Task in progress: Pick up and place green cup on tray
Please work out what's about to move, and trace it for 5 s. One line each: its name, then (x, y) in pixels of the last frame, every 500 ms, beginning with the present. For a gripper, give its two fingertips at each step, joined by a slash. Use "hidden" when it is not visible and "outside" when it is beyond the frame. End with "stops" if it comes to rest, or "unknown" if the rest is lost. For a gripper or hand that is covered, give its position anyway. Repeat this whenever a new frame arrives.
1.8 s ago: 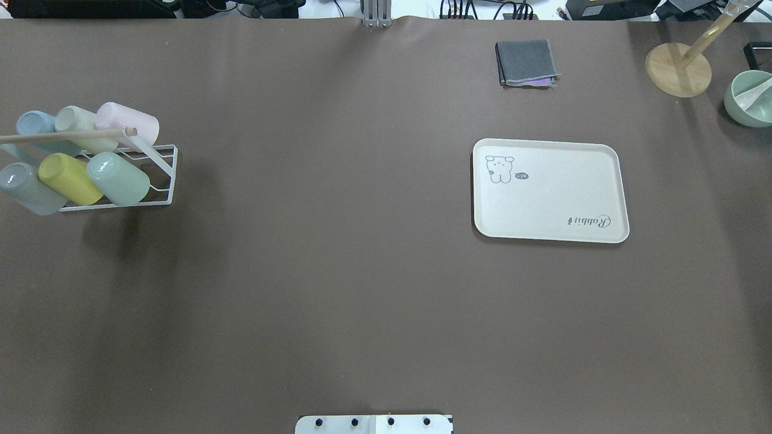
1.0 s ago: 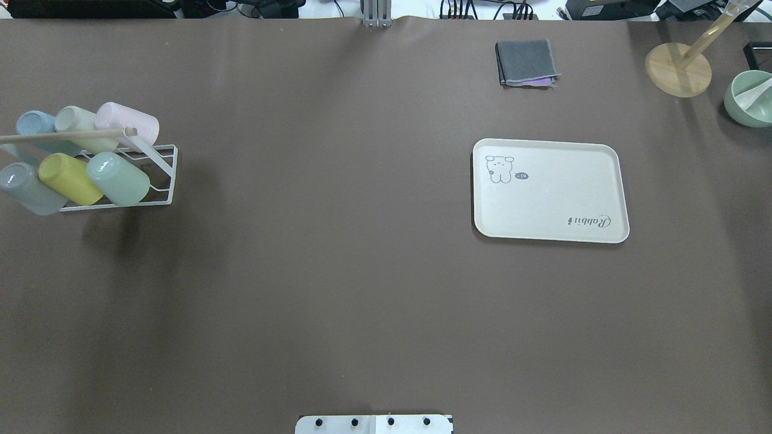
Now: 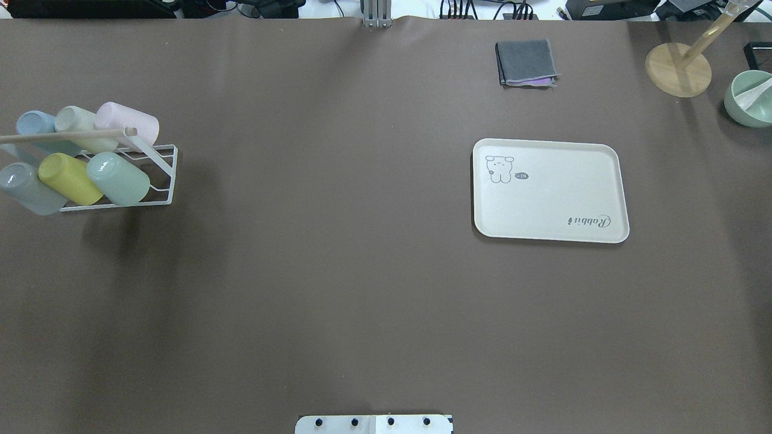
robot's left gripper: outside outside outside outside outside outside outside outside outside outside (12, 207)/(54, 248)
robot's right gripper: outside outside outside outside outside outside (688, 180)/(725, 186) (634, 182)/(669, 183) (595, 169)/(628, 171) (600, 174)/(616, 174) (604, 176)/(615, 177)

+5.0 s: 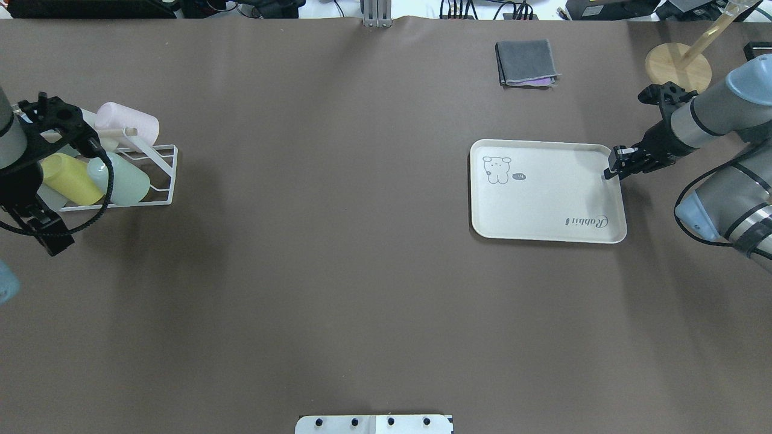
white rectangular tray: (548, 192) (547, 198) (527, 195) (441, 182) (395, 194) (365, 204) (371, 207) (377, 209) stops
robot's left gripper: (13, 208)/(55, 249) (43, 214)/(80, 254) (83, 191)/(110, 238) (98, 229)/(112, 283) (103, 237)/(98, 290) (124, 226)/(96, 268) (132, 217)/(95, 251) (149, 212)/(105, 239) (148, 206)/(104, 231) (139, 200)/(95, 225) (149, 196)/(102, 217)
robot's right gripper: (604, 176)/(615, 177) (609, 177)/(610, 177) (594, 172)/(595, 172) (515, 167)/(517, 168) (443, 181)/(445, 182) (438, 184)/(440, 184) (442, 187)/(444, 187) (450, 189)/(458, 190) (465, 162)/(501, 166) (536, 138)/(574, 138) (673, 143)/(710, 131)

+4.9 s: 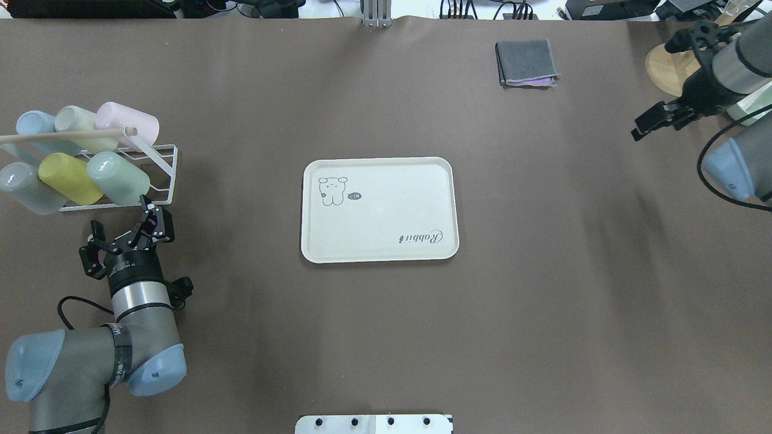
robot's left gripper: (144, 197)/(98, 219) (153, 193)/(104, 213) (144, 186)/(96, 206) (139, 183)/(91, 204) (133, 174)/(85, 196) (139, 168)/(93, 189) (137, 162)/(91, 182) (132, 158)/(88, 179) (124, 159)/(90, 174) (129, 159)/(95, 173) (138, 152)/(103, 165)
robot's right gripper: (634, 138)/(671, 129) outside outside outside outside outside stops

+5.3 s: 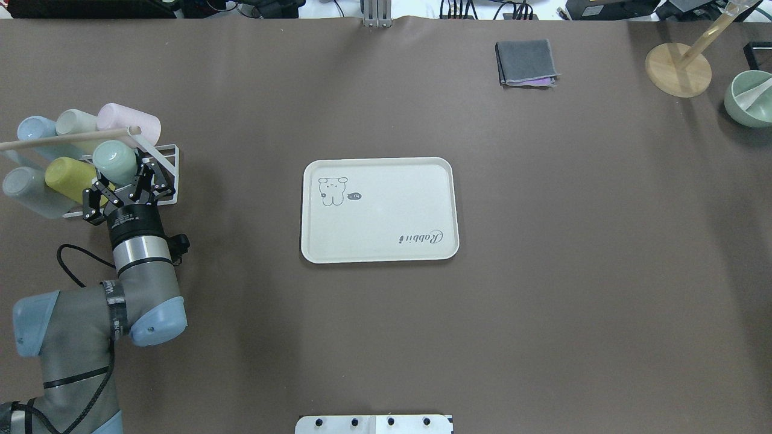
green cup: (116, 163) (102, 158) (87, 153) (73, 149) (95, 154) (119, 161) (140, 166) (144, 165) (158, 179) (212, 188) (284, 185)
robot's left gripper: (137, 150)/(102, 163) (125, 145)/(89, 159) (112, 139)/(76, 154) (100, 132)/(65, 149) (122, 140)/(96, 159) (143, 147)/(126, 169) (150, 141)/(137, 167) (145, 138)/(140, 169) (145, 155)/(155, 189) (203, 170)/(214, 204) (275, 166)/(288, 199)

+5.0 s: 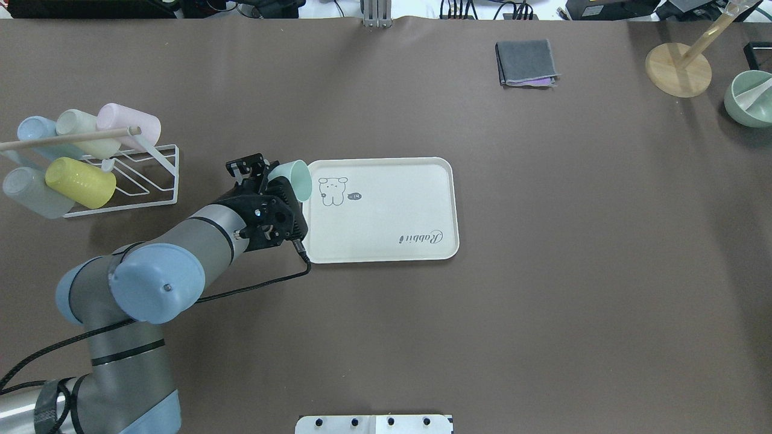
green cup: (286, 184) (333, 190) (363, 192) (381, 188) (397, 170) (394, 171) (392, 172) (387, 174) (383, 175) (375, 184) (370, 188)
robot's left gripper: (276, 166)/(289, 199) (321, 178)/(340, 208) (351, 183)/(373, 210) (372, 181)/(394, 205) (388, 165)/(411, 187) (386, 166)/(408, 187) (383, 167)/(405, 188) (379, 169)/(401, 190) (376, 170)/(397, 191) (371, 168)/(398, 195) (370, 166)/(402, 194)

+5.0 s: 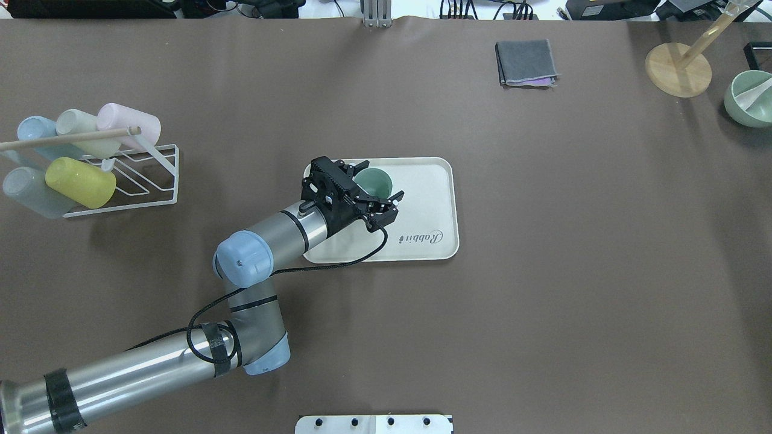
robot's left gripper: (370, 166)/(402, 194) (375, 156)/(407, 183) (379, 128)/(412, 155) (353, 100)/(392, 127) (285, 100)/(323, 132) (187, 79)/(225, 107) (47, 55)/(89, 78) outside outside outside outside

